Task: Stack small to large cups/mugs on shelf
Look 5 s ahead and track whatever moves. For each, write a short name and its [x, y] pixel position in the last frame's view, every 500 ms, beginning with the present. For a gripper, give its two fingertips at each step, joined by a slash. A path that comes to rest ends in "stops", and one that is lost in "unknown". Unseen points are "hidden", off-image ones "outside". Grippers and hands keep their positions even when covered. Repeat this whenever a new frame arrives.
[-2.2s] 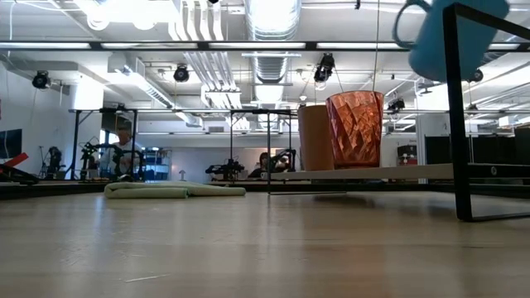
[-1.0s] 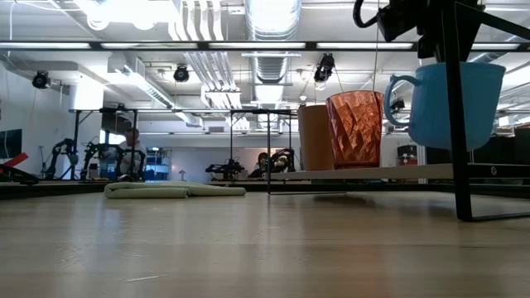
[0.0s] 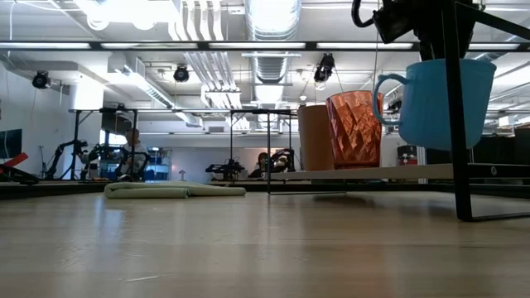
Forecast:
blue mug: [440, 104] [438, 110] [436, 115] [434, 119] stops
robot's right gripper: [446, 85]/[446, 85] [449, 99]/[449, 99] [451, 103]/[451, 103] [445, 97]/[446, 100] [414, 42]/[416, 47] outside outside outside outside [411, 1]/[409, 7] [425, 30]/[423, 36]

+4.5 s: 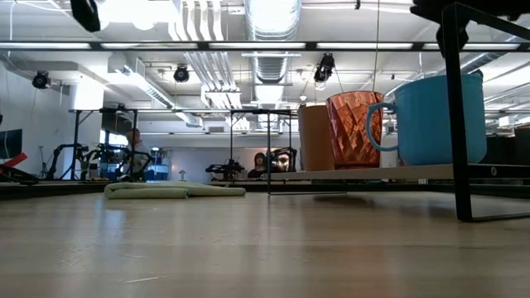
robot's left gripper: outside outside [124, 5]/[124, 5] [127, 24]/[127, 24] [130, 38]/[130, 38] [131, 44]/[131, 44] stops
robot's right gripper: [411, 1]/[409, 7] [425, 30]/[423, 36] [419, 54]/[417, 59] [413, 68]/[412, 74] [413, 74]/[412, 79] [412, 83]/[411, 88] stops

